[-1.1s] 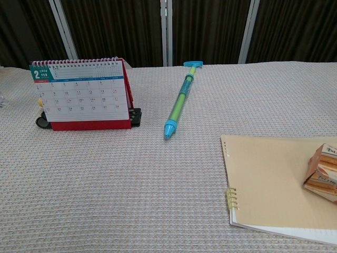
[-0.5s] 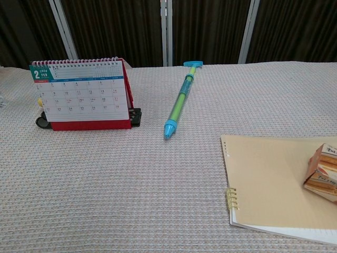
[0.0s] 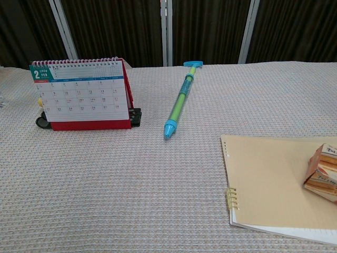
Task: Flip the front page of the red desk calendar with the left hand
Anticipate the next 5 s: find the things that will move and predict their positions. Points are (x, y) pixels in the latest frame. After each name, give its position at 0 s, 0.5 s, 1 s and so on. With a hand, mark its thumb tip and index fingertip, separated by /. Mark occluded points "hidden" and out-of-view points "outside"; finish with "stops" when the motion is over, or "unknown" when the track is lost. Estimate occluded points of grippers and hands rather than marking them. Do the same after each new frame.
red desk calendar: (84, 94) (84, 94) (84, 94) (84, 94) (87, 93) (94, 91) (96, 90) (97, 86) (96, 83) (95, 86) (95, 90)
black plastic holder: (89, 119) (89, 119) (89, 119) (89, 119) (91, 118) (96, 118) (98, 117) stops
left robot hand: outside (0, 132)/(15, 95) (24, 148)/(45, 112) (30, 146)/(47, 114) (40, 144)/(54, 114) (57, 138)/(70, 108) (70, 125)/(84, 92) (72, 93)/(92, 59) (59, 50)/(84, 23) (70, 70)/(87, 30) (74, 89)/(90, 44)

